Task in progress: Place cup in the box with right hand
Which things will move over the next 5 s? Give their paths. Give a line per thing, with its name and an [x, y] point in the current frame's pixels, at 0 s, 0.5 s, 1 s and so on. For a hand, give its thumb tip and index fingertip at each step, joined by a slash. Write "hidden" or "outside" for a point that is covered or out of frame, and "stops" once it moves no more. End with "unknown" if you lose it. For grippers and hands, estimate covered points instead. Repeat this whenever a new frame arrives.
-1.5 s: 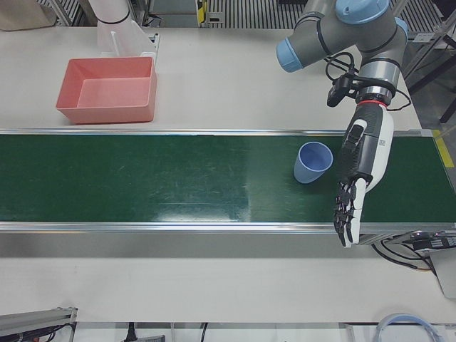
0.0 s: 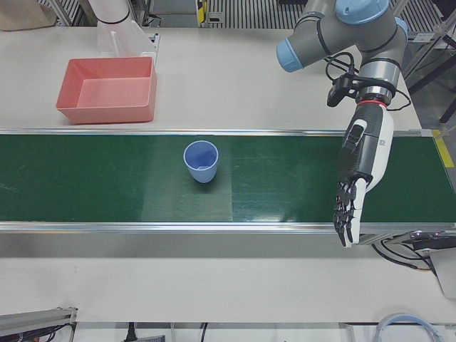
blue plastic cup: [201, 161] [165, 161] [129, 160] [98, 160] [68, 160] [39, 160] [15, 160] [0, 160] hidden hidden hidden

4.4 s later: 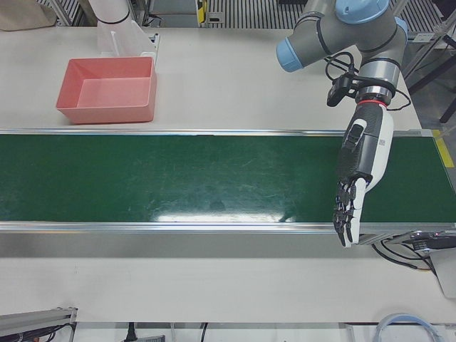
blue plastic cup: hidden hidden hidden hidden hidden hidden [62, 41] [67, 43] [73, 50] [80, 71] [86, 93]
left robot hand: outside outside outside outside outside outside [61, 26]/[85, 63] [66, 28]/[89, 65] [71, 27]/[93, 66] [72, 20]/[93, 67] [73, 12]/[92, 67]

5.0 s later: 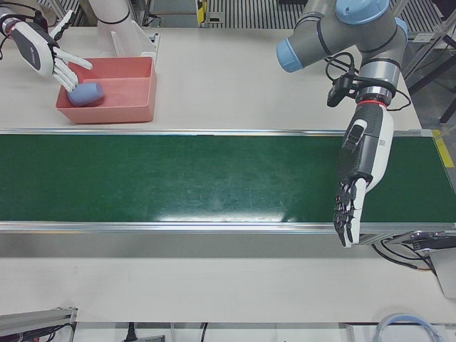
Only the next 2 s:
blue plastic cup: [86, 93] [93, 91] [95, 88] [93, 86] [91, 84]
left robot hand: [73, 12]/[92, 67] [54, 18]/[70, 75] outside outside outside

